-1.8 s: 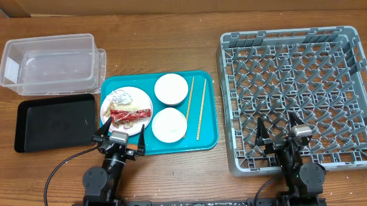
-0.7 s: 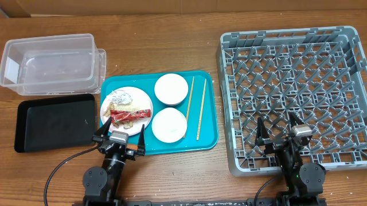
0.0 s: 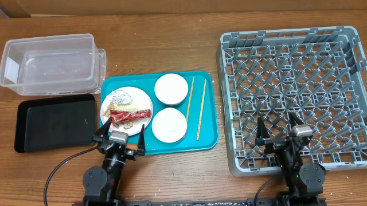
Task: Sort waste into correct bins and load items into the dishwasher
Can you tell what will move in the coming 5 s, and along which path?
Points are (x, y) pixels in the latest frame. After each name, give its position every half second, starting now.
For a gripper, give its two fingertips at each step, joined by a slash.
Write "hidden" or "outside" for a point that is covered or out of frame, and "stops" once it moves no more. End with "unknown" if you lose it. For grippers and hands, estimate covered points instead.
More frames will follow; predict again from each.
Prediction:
red snack wrapper: (130, 115) (130, 115) (130, 115) (130, 115) (131, 114) (131, 113) hidden hidden hidden (76, 66) (76, 66)
robot's left gripper: (112, 118)/(143, 125) (110, 121)/(141, 126) (106, 114)/(138, 117) (112, 106)/(142, 110) (122, 111)/(142, 118) (132, 117)/(132, 117) (105, 71)/(105, 71) (72, 59)/(76, 58) (84, 84)/(112, 78) (106, 99)/(131, 93) (115, 98)/(135, 94)
robot's right gripper: (260, 118)/(290, 114) (262, 118)/(290, 116) (261, 110)/(290, 111) (259, 106)/(289, 110) (262, 107)/(292, 111) stops

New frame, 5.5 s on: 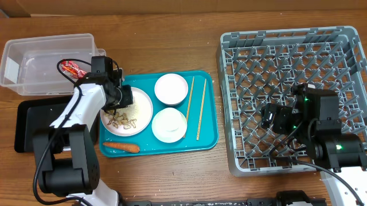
white cup: (170, 122) (170, 122) (170, 122) (170, 122) (170, 122) (170, 122) (167, 120) (203, 93) (230, 94) (235, 93) (235, 92)
robot's left gripper: (127, 102)/(127, 102) (106, 69)/(106, 69) (65, 60)/(72, 58) (71, 82)/(98, 72) (133, 103)/(160, 102) (152, 118)/(173, 121) (158, 127)/(158, 127) (191, 84)/(191, 84) (224, 95)/(224, 95) (228, 91)/(228, 91) (228, 91)/(228, 91)
robot's right gripper: (262, 110)/(292, 115) (262, 110)/(292, 115) (262, 110)/(292, 115) (262, 110)/(292, 115) (262, 110)/(292, 114) (262, 110)/(292, 115) (262, 111)/(292, 116) (249, 98)/(272, 96) (237, 108)/(241, 93) stops

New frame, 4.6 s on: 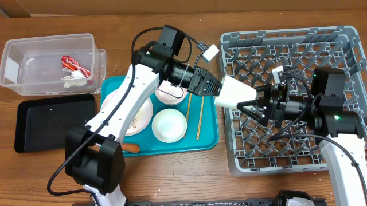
white cup: (235, 93) (235, 92) (236, 92) (235, 92) (234, 91) (271, 88) (330, 102) (333, 126) (331, 133) stops
robot's left gripper: (228, 91)/(228, 91) (228, 91)/(228, 91) (228, 91)/(228, 91) (228, 91)/(228, 91) (226, 91)/(228, 92) (177, 91)/(193, 90) (111, 91)/(138, 90) (106, 91)/(134, 90) (106, 91)/(137, 90) (101, 98)/(132, 94) (75, 108)/(104, 93)
robot's right gripper: (238, 106)/(240, 96) (238, 105)/(240, 92) (238, 103)/(241, 88) (234, 105)/(237, 89) (233, 102)/(237, 90) (253, 89)/(264, 88) (327, 104)/(344, 118) (333, 121)/(349, 136) (325, 118)/(344, 137) (296, 76)/(317, 87) (194, 102)/(214, 97)

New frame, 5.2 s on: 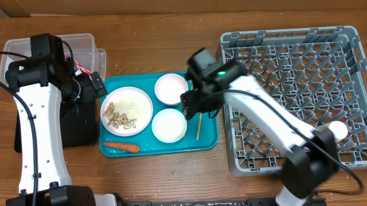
white bowl: (169, 125) (169, 125) (212, 97) (270, 59) (329, 21) hidden hidden hidden (325, 65) stops
pale pink bowl: (171, 89) (171, 89) (171, 89) (171, 89) (171, 89) (171, 89) (171, 89) (171, 89) (171, 89) (171, 89) (180, 82)
robot's right gripper: (184, 113)/(201, 109) (184, 123)/(193, 121) (188, 125)/(188, 125) (216, 83)/(216, 83) (340, 37)/(340, 37) outside (335, 72)/(339, 73) (306, 72)/(316, 74) (208, 62)/(224, 62) (181, 85)/(194, 84) (192, 88)/(192, 88)

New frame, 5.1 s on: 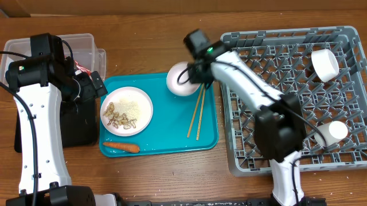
pale pink bowl: (183, 79) (251, 46) (325, 49) (310, 55) (299, 57) hidden hidden (278, 65) stops
robot's right gripper: (201, 77)/(201, 77) (319, 33)/(319, 33) (331, 60)/(331, 60) (320, 65)/(320, 65) (293, 82)/(298, 83) (273, 79)/(288, 83) (208, 89)/(225, 90) (183, 115)/(198, 115) (186, 120)/(201, 120) (187, 116)/(201, 116) (185, 115)/(199, 116)

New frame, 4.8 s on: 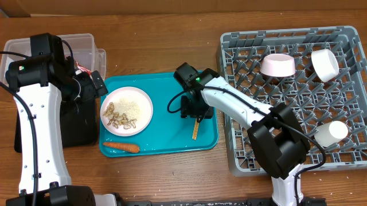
wooden chopstick: (199, 109) (199, 109) (199, 108) (198, 108) (208, 106) (223, 101) (239, 97) (241, 109) (240, 112) stops
robot's right gripper: (186, 115)/(200, 116) (184, 115)/(199, 115) (184, 118)/(198, 119) (185, 119)/(198, 120) (196, 121)/(198, 121) (203, 124)/(203, 124) (242, 103)/(242, 103) (237, 117)/(248, 116) (214, 90)/(228, 88) (202, 112)/(214, 109) (201, 119)/(211, 117)

